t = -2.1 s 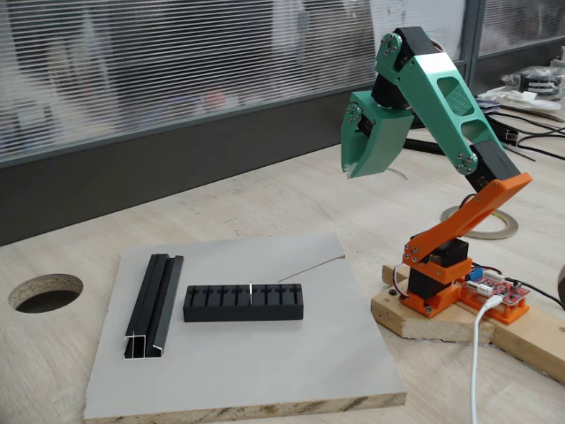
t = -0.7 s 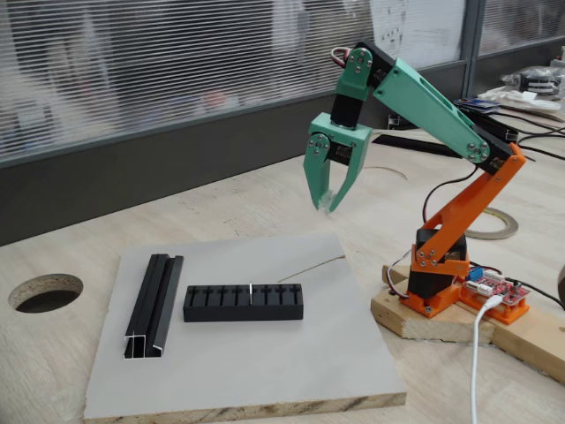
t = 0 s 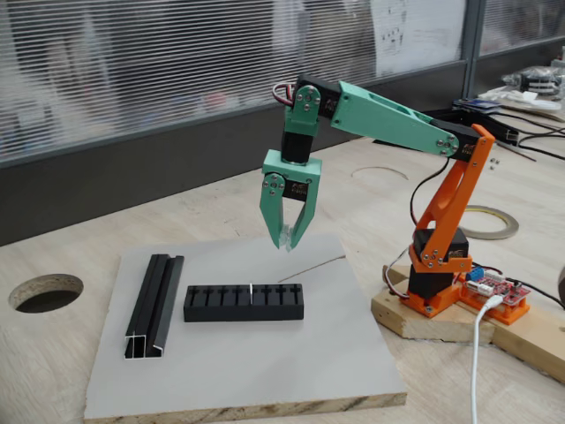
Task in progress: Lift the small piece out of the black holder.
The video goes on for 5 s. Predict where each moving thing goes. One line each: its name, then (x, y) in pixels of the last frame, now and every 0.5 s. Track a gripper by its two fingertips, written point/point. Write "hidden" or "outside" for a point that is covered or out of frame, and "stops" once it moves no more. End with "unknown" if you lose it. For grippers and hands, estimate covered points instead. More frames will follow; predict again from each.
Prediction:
gripper: (297, 256)/(296, 256) (301, 282)/(299, 282) (259, 285)/(257, 284) (266, 291)/(226, 282) (285, 306)/(243, 301) (286, 308)/(245, 303) (286, 303)/(245, 299) (286, 299)/(245, 296) (276, 310)/(235, 306) (276, 316)/(234, 313) (274, 318)/(231, 315)

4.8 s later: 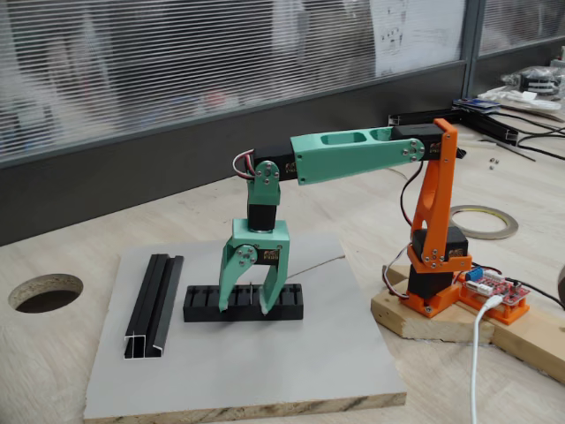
small silver metal piece: (251, 296) (251, 296) (252, 296) (258, 297) (260, 297) (255, 282) (253, 276) (253, 276) (250, 265) (249, 251) (245, 231)
black slotted holder: (244, 303) (244, 303) (245, 303) (250, 303) (252, 303) (244, 296) (241, 297) (241, 297) (236, 308) (234, 312) (234, 312)
gripper: (274, 318)/(231, 315) (272, 318)/(230, 314) (272, 318)/(234, 315) (272, 317)/(259, 316) (272, 316)/(270, 316) (264, 303)/(262, 302) (261, 293)/(259, 293) (261, 293)/(259, 293) (257, 280)/(255, 279) (257, 268)/(255, 267) (256, 260)/(255, 259)

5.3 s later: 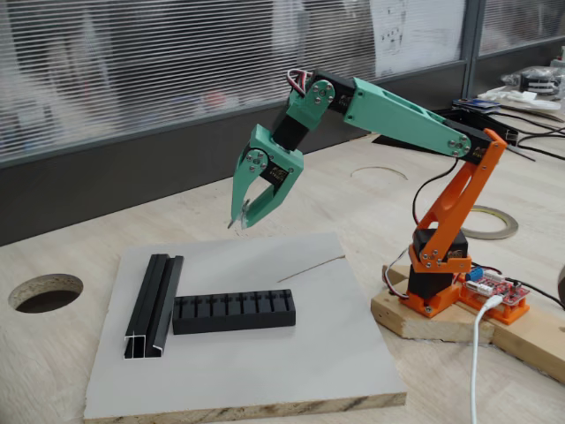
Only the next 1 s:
small silver metal piece: (238, 214) (240, 204) (241, 202)
gripper: (244, 234)/(242, 233) (244, 225)/(243, 224) (245, 222)/(243, 221)

